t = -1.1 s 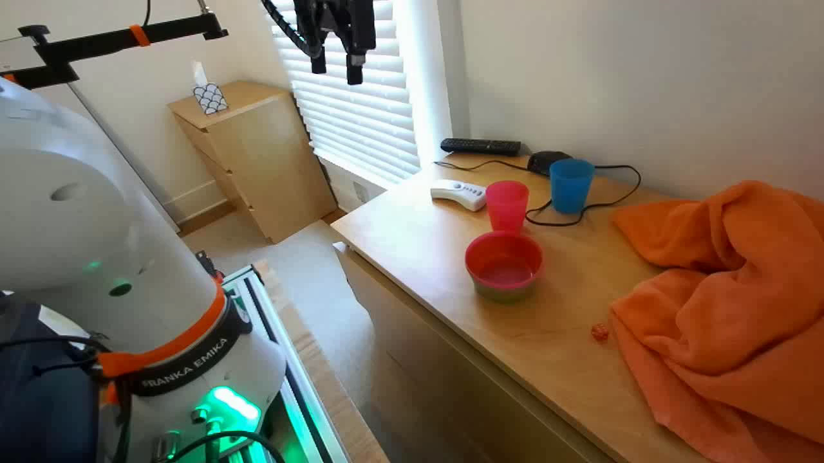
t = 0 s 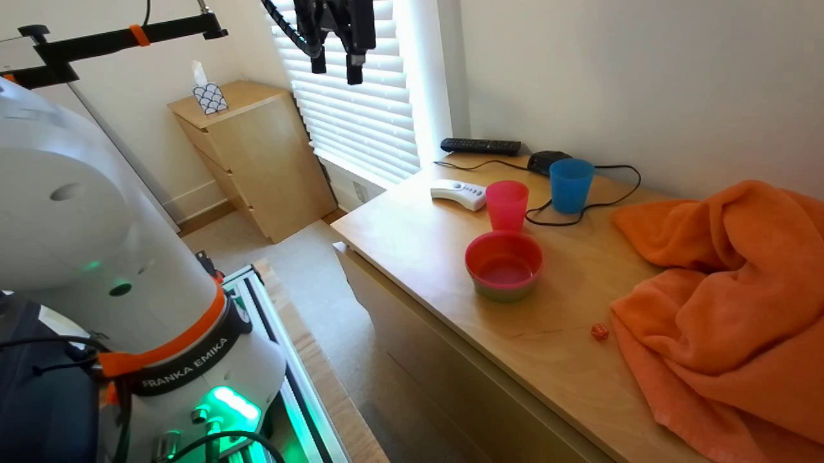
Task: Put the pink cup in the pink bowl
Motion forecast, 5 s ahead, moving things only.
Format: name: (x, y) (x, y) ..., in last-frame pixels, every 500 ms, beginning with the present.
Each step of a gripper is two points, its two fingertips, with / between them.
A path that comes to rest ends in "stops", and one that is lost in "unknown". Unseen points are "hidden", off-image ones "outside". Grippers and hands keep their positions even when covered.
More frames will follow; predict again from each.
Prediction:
pink cup: (507, 206) (507, 206) (507, 206) (507, 206) (507, 206) (507, 206) (506, 204) (503, 177) (495, 175) (492, 206) (495, 226)
robot gripper: (318, 72)/(354, 84) (377, 100)/(411, 115) (436, 127)/(467, 146) (487, 156)/(517, 179) (503, 186)/(532, 211) (509, 201)/(527, 220) (517, 206)/(522, 211) (510, 172)/(514, 177) (500, 171)/(502, 177) (497, 202)/(498, 209) (502, 216)/(504, 223)

